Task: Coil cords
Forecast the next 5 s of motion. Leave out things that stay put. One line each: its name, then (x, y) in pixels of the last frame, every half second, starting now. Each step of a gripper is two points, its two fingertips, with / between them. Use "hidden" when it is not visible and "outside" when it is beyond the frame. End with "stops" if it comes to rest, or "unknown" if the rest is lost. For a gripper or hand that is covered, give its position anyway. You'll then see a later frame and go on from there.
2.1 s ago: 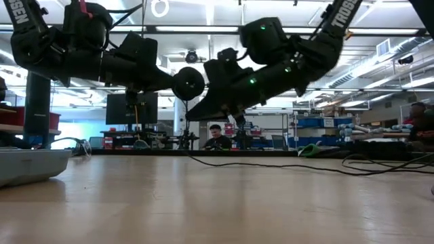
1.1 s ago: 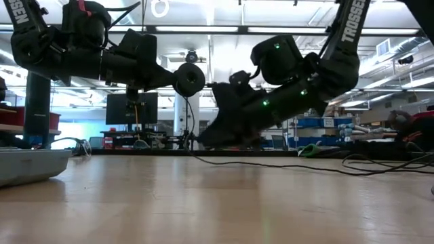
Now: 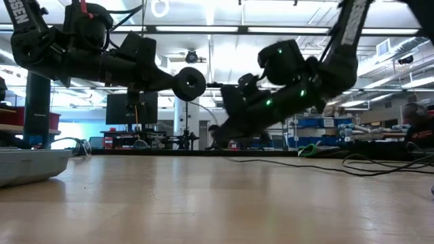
black spool: (189, 84) (189, 94) (190, 95) (192, 84) (189, 82) (185, 82) (184, 91) (185, 99) (185, 97) stops
thin black cord: (365, 172) (365, 169) (366, 167) (366, 169) (367, 169) (367, 168) (367, 164) (367, 159) stops
robot's left gripper: (181, 83)/(181, 83) (182, 90)/(182, 90) (182, 95)/(182, 95) (186, 82)/(186, 82) (174, 83)/(174, 83) (174, 83)/(174, 83) (177, 84)/(177, 84) (178, 99)/(178, 99) (179, 92)/(179, 92) stops
robot's right gripper: (217, 136)/(217, 136) (228, 93)/(228, 93) (185, 75)/(185, 75) (188, 122)/(189, 123) (199, 130)/(201, 131) (208, 139)/(208, 139) (229, 112)/(229, 112) (185, 77)/(185, 77) (167, 109)/(167, 109) (164, 111)/(165, 111) (184, 135)/(189, 139)

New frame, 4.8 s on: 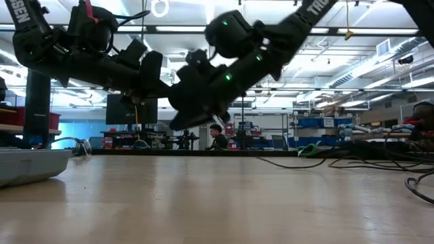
black spool: (185, 96) (188, 92) (190, 88) (191, 84) (193, 79) (192, 81) (190, 90) (182, 105) (186, 99) (192, 88) (189, 83)
robot's left gripper: (177, 93)/(177, 93) (180, 89)/(180, 89) (182, 87)/(182, 87) (183, 83)/(183, 83) (184, 78)/(184, 78) (185, 78)/(185, 78) (179, 91)/(179, 91) (173, 105)/(173, 105) (181, 93)/(181, 93) (187, 83)/(187, 83) (181, 82)/(181, 82)
robot's right gripper: (173, 128)/(177, 130) (208, 146)/(213, 150) (215, 141)/(219, 144) (227, 114)/(231, 116) (191, 125)/(194, 125) (202, 145)/(202, 145) (224, 132)/(224, 132) (199, 86)/(199, 86) (183, 76)/(183, 76) (190, 107)/(190, 107) (212, 118)/(213, 120)

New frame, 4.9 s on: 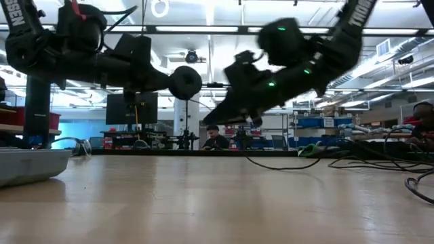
black spool: (185, 83) (212, 84) (220, 86) (220, 88) (220, 88) (221, 87) (223, 90) (225, 96) (228, 101) (224, 93) (216, 91)
robot's left gripper: (178, 83)/(178, 83) (210, 83)/(210, 83) (212, 86)/(212, 86) (211, 88)/(211, 88) (211, 89)/(211, 89) (212, 88)/(212, 88) (212, 87)/(212, 87) (213, 88)/(213, 88) (217, 106)/(217, 106) (220, 86)/(220, 86) (204, 97)/(204, 97)
robot's right gripper: (207, 120)/(209, 121) (246, 127)/(247, 129) (244, 118)/(245, 120) (280, 148)/(280, 148) (276, 132)/(276, 132) (251, 106)/(252, 105) (252, 124)/(255, 121) (259, 108)/(259, 108) (230, 80)/(230, 80) (226, 123)/(226, 123) (238, 121)/(239, 122)

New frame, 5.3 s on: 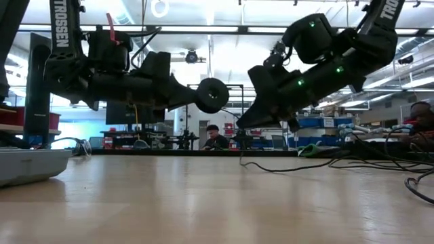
black spool: (212, 96) (212, 96) (212, 96) (212, 96) (212, 89) (213, 87) (214, 96) (214, 99) (213, 99) (212, 99) (213, 107)
robot's left gripper: (203, 96)/(203, 96) (203, 96)/(203, 96) (203, 97)/(203, 97) (203, 97)/(203, 97) (203, 90)/(203, 90) (203, 87)/(204, 87) (203, 100)/(203, 100) (206, 106)/(206, 106) (205, 107)/(205, 107) (203, 99)/(203, 99) (203, 116)/(203, 116)
robot's right gripper: (238, 126)/(240, 127) (235, 145)/(239, 147) (238, 137)/(240, 139) (234, 143)/(237, 145) (233, 143)/(236, 144) (242, 142)/(243, 142) (248, 88)/(248, 88) (225, 94)/(225, 94) (227, 87)/(227, 87) (245, 103)/(245, 103) (217, 81)/(217, 81)

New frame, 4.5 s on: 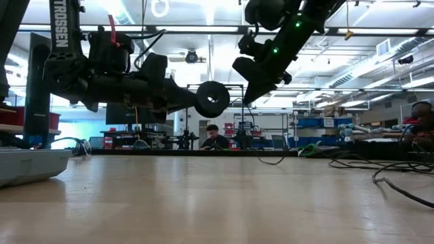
black spool: (212, 99) (213, 107) (213, 115) (213, 115) (213, 114) (213, 113) stops
robot's left gripper: (203, 99)/(203, 99) (203, 116)/(203, 116) (205, 117)/(205, 117) (203, 117)/(203, 117) (203, 116)/(203, 116) (205, 114)/(205, 114) (207, 107)/(207, 107) (208, 105)/(208, 105) (208, 107)/(208, 107) (206, 113)/(206, 113) (206, 114)/(206, 114)
robot's right gripper: (245, 103)/(245, 103) (217, 81)/(217, 81) (234, 99)/(234, 99) (215, 82)/(215, 82) (223, 98)/(223, 98) (247, 119)/(247, 119) (228, 145)/(233, 147) (220, 156)/(225, 157) (232, 144)/(232, 144) (241, 106)/(241, 106) (237, 106)/(237, 106)

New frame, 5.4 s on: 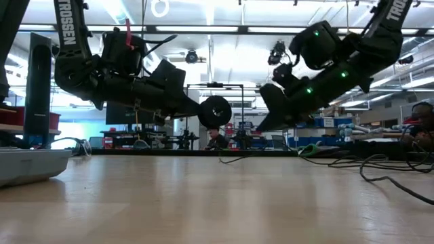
black spool: (215, 112) (217, 103) (217, 102) (218, 100) (220, 96) (219, 91) (218, 85) (218, 86) (216, 91) (212, 106) (211, 110)
robot's left gripper: (207, 111)/(207, 111) (208, 102)/(208, 102) (209, 102)/(209, 101) (209, 102)/(209, 102) (211, 97)/(211, 97) (211, 92)/(211, 92) (209, 85)/(209, 85) (209, 86)/(209, 86) (208, 93)/(208, 93) (203, 107)/(203, 107) (203, 109)/(203, 109)
robot's right gripper: (259, 131)/(259, 131) (259, 131)/(260, 131) (259, 131)/(259, 131) (259, 130)/(259, 130) (258, 129)/(258, 129) (252, 122)/(253, 122) (231, 135)/(233, 136) (218, 138)/(222, 141) (225, 133)/(225, 133) (238, 102)/(238, 102) (235, 87)/(235, 87)

